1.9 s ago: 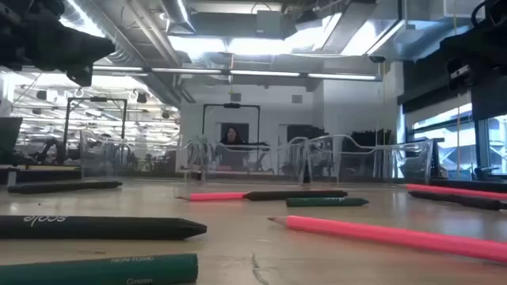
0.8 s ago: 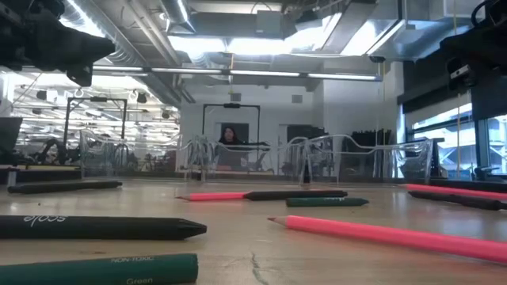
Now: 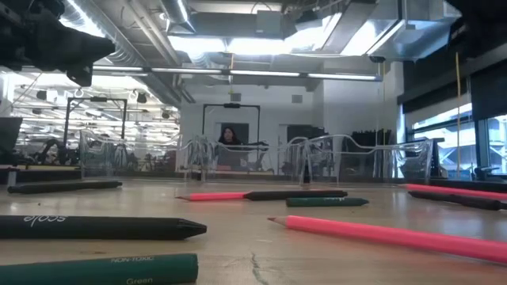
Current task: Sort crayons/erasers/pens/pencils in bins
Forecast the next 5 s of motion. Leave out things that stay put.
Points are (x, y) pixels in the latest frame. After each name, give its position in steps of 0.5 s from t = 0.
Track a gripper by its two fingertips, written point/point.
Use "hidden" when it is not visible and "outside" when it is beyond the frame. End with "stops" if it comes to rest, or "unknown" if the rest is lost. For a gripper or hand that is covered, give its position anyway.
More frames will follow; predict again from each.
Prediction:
pink pencil: (461, 191) (461, 191) (461, 191) (461, 191) (461, 191) (461, 191) (461, 191) (459, 188) (452, 178) (440, 167) (407, 146)
robot's left gripper: (113, 47)/(111, 45) (113, 47)/(111, 45) (114, 23)/(112, 20) outside outside outside outside stops
robot's right gripper: outside outside (461, 14)/(461, 14) (474, 30)/(473, 32) (495, 86)/(490, 94) outside outside outside outside outside (443, 90)/(442, 90)

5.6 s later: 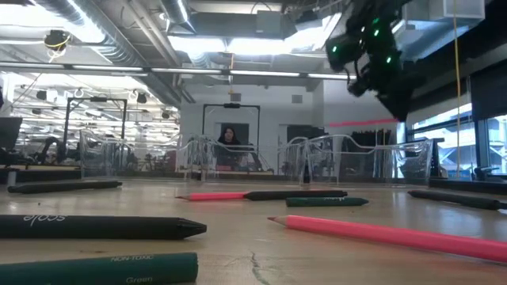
pink pencil: (367, 122) (365, 151) (365, 176) (372, 184) stops
robot's left gripper: outside outside outside outside outside (147, 37)/(147, 37) (135, 72)/(137, 70) (114, 102)/(120, 100) (95, 155)/(102, 155) (100, 179)/(107, 179) (101, 188)/(108, 188)
robot's right gripper: (400, 122)/(399, 122) (391, 151)/(390, 150) (393, 154)/(388, 152) (380, 121)/(377, 118) (336, 36)/(335, 41) outside outside outside stops

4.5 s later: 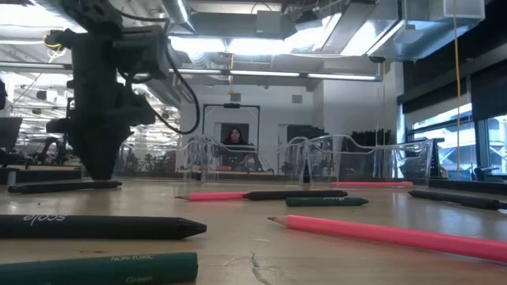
black pen: (67, 187) (66, 187) (83, 175) (101, 163) (126, 133) (149, 101) (150, 110) (146, 139) (139, 151) (145, 172) (146, 176)
robot's left gripper: (100, 179)/(107, 179) (101, 188)/(108, 188) (103, 188)/(106, 188) (112, 183)/(115, 183) (166, 132)/(168, 131) (177, 88)/(178, 87) (169, 108)/(170, 108) (163, 135)/(164, 136) (161, 146)/(162, 147) (161, 145)/(163, 147) (172, 121)/(175, 121)

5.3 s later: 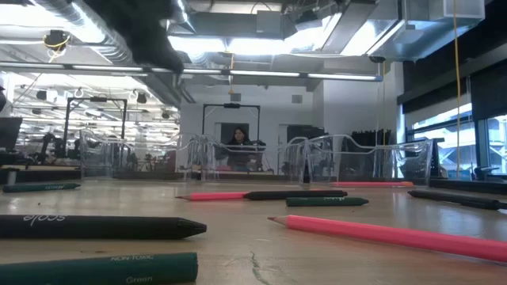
green crayon: (327, 202) (327, 202) (327, 202) (327, 202) (327, 202) (327, 202) (324, 201) (304, 172) (274, 124) (257, 108) (259, 139)
robot's left gripper: (182, 70)/(183, 67) (189, 10)/(187, 2) outside outside outside outside outside outside outside outside outside
robot's right gripper: outside/(338, 5) (354, 60)/(340, 71) (371, 106)/(352, 113) (345, 134)/(328, 138) (337, 192)/(320, 190) (341, 213)/(324, 208) (332, 213)/(330, 212) (329, 201)/(325, 201) (288, 128)/(286, 129) (256, 92)/(256, 91) (261, 140)/(261, 140)

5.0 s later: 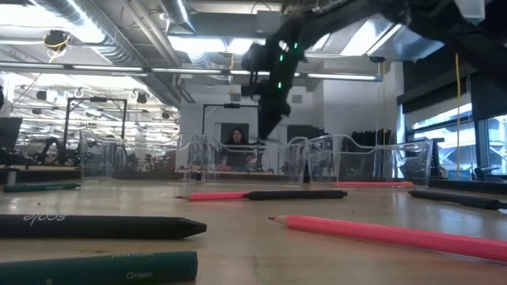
green crayon: (259, 139) (262, 151) (258, 172) (257, 177) stops
green crayon: (42, 188) (42, 188) (42, 188) (42, 188) (42, 188) (42, 188) (42, 188) (40, 188) (39, 187) (90, 137) (159, 94)
robot's left gripper: outside (195, 1)/outside (189, 8)/(189, 4) (149, 37)/(151, 32) (67, 68)/(74, 64) (42, 138)/(50, 136) (36, 171)/(44, 170) (32, 192)/(40, 191) (33, 194)/(33, 194) (70, 162)/(70, 162) (180, 72)/(180, 72)
robot's right gripper: (261, 140)/(261, 140) (265, 152)/(265, 151) (265, 152)/(265, 150) (266, 104)/(264, 105) outside/(275, 7) outside outside outside outside outside outside

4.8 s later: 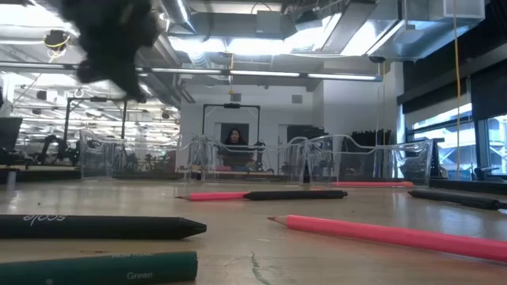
green crayon: (129, 99) (203, 87) (235, 142) (236, 159) (236, 177) stops
black pen: (295, 195) (295, 195) (295, 195) (295, 195) (295, 195) (295, 195) (295, 195) (295, 195) (297, 195) (304, 195) (310, 196)
robot's left gripper: (141, 99)/(141, 99) (210, 84)/(210, 84) (240, 135)/(240, 135) (237, 149)/(238, 149) (234, 130)/(237, 129) (203, 69)/(204, 66) (156, 55)/(157, 48) (154, 47)/(155, 40) (159, 44)/(160, 37) stops
robot's right gripper: outside outside outside outside outside outside/(337, 7) (352, 44)/(344, 50) (321, 110)/(312, 110) (310, 180)/(301, 176) (323, 199)/(313, 194) (321, 198)/(316, 196)

